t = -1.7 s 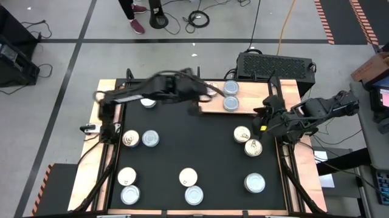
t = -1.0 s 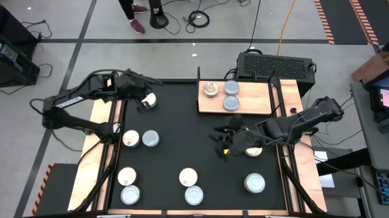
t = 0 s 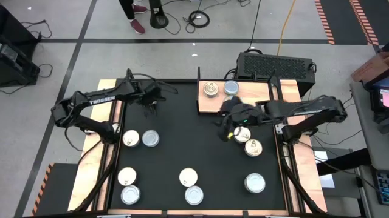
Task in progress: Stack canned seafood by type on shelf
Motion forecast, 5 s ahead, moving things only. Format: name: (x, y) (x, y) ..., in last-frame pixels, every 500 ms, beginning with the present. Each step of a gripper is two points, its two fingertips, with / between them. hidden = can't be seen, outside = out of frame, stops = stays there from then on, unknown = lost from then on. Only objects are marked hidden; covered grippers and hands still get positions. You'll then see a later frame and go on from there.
gold pull-tab can: hidden hidden hidden hidden hidden (171, 94) (178, 92) (186, 89) (195, 86) (201, 84) (204, 83)
robot's left gripper: (151, 99)/(153, 106) (150, 103)/(151, 109) (149, 103)/(149, 110) (147, 102)/(147, 105) (154, 103)/(154, 103) (170, 101)/(170, 101) (176, 98)/(176, 98) (184, 94)/(184, 94) (194, 92)/(194, 92) (201, 90)/(201, 90) (202, 88)/(202, 88)
robot's right gripper: (212, 121)/(216, 114) (232, 105)/(235, 98) (234, 95)/(239, 88) (234, 94)/(239, 88) (234, 94)/(239, 88) (234, 94)/(239, 88) (234, 94)/(239, 88) (233, 97)/(238, 91) stops

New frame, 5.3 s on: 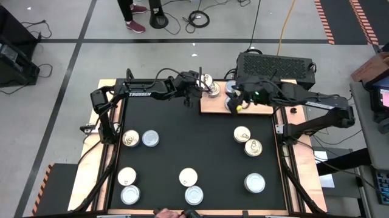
gold pull-tab can: (205, 82) (206, 83) (206, 84) (207, 85) (207, 85) (208, 85) (208, 85) (210, 86) (212, 86) stops
robot's left gripper: (202, 88)/(202, 88) (202, 90)/(202, 90) (202, 90)/(202, 90) (202, 91)/(202, 91) (202, 91)/(202, 91) (203, 90)/(203, 90) (201, 83)/(200, 87) (199, 81)/(198, 85) (195, 79)/(195, 83) (183, 79)/(184, 83) (176, 74)/(178, 78)
robot's right gripper: (226, 92)/(231, 87) (215, 80)/(216, 79) (209, 82)/(209, 81) (209, 79)/(209, 79) (208, 80)/(208, 80) (212, 83)/(212, 83) (214, 84)/(214, 84) (220, 84)/(220, 84) (220, 83)/(220, 83) (218, 85)/(218, 85) (217, 83)/(217, 83)

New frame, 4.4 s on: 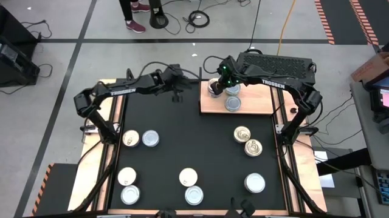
gold pull-tab can: (131, 139) (131, 139) (131, 139) (131, 139) hidden hidden hidden hidden (131, 136) (134, 134) (140, 130)
robot's left gripper: (185, 80)/(185, 84) (176, 74)/(178, 78) (177, 94)/(177, 99) (161, 126)/(162, 130) (147, 135)/(148, 139) (137, 142)/(139, 145) (135, 141)/(138, 144) (135, 140)/(138, 143) (134, 139)/(137, 142) (134, 139)/(134, 139) (139, 135)/(139, 135)
robot's right gripper: (218, 84)/(218, 84) (217, 83)/(217, 83) (217, 78)/(217, 78) (219, 84)/(219, 84) (214, 111)/(214, 111) (215, 125)/(215, 125) (215, 125)/(215, 125) (217, 129)/(217, 129) stops

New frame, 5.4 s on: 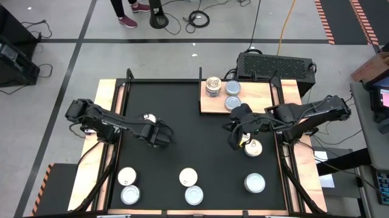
gold pull-tab can: (149, 122) (179, 120) (202, 122) (210, 112) (213, 104) stops
robot's left gripper: (149, 128)/(149, 128) (178, 127)/(178, 127) (204, 131)/(204, 131) (214, 118)/(214, 118) (212, 109)/(212, 109) (211, 108)/(211, 108) (211, 107)/(211, 108) (216, 107)/(215, 109) (208, 98)/(209, 101) (179, 103)/(180, 106) (163, 130)/(164, 132)
robot's right gripper: (223, 126)/(223, 126) (245, 105)/(245, 105) (255, 97)/(255, 97) (257, 93)/(257, 93) (257, 91)/(257, 91) (258, 90)/(258, 90) (258, 90)/(258, 90) (257, 91)/(257, 91) (257, 91)/(257, 91) (238, 104)/(238, 104) (218, 133)/(218, 133)

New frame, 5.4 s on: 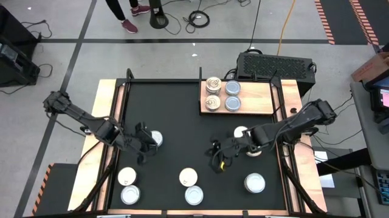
gold pull-tab can: (127, 176) (127, 176) (127, 176) (127, 176) (127, 176) (127, 176) (130, 179) (145, 177) (167, 168) (182, 154) (187, 144)
robot's left gripper: (157, 145)/(157, 147) (157, 149)/(157, 153) (152, 157)/(151, 164) (134, 164)/(133, 172) (132, 167)/(131, 174) (131, 166)/(130, 172) (129, 171)/(129, 172) (141, 170)/(141, 170) (161, 163)/(161, 163) (182, 145)/(182, 145) (184, 142)/(184, 142)
robot's right gripper: (205, 154)/(205, 154) (204, 157)/(204, 157) (205, 154)/(205, 154) (206, 150)/(206, 150) (215, 142)/(215, 142) (218, 134)/(218, 134) (224, 132)/(224, 132) (229, 130)/(229, 130) (232, 131)/(232, 131) (231, 132)/(231, 132) (225, 134)/(225, 134)

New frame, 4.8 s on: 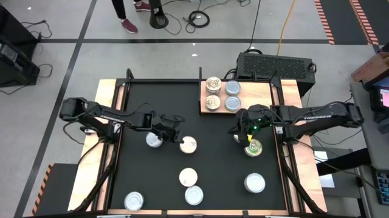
gold pull-tab can: (188, 145) (186, 144) (186, 144) (186, 144) (186, 144) (186, 144) (187, 144) (193, 141) (203, 132) (206, 127) (203, 125)
robot's left gripper: (184, 143)/(184, 143) (187, 133)/(187, 133) (177, 132)/(181, 133) (180, 134)/(183, 136) (181, 136)/(185, 138) (180, 135)/(183, 137) (182, 138)/(183, 139) (187, 137)/(187, 137) (196, 130)/(196, 130) (204, 117)/(204, 117) (199, 120)/(199, 120)
robot's right gripper: (227, 132)/(227, 132) (224, 136)/(224, 136) (221, 136)/(221, 136) (221, 137)/(221, 137) (221, 137)/(221, 137) (221, 137)/(221, 137) (221, 137)/(221, 137) (224, 139)/(224, 139) (232, 130)/(232, 130) (233, 130)/(233, 130) (236, 129)/(236, 129)

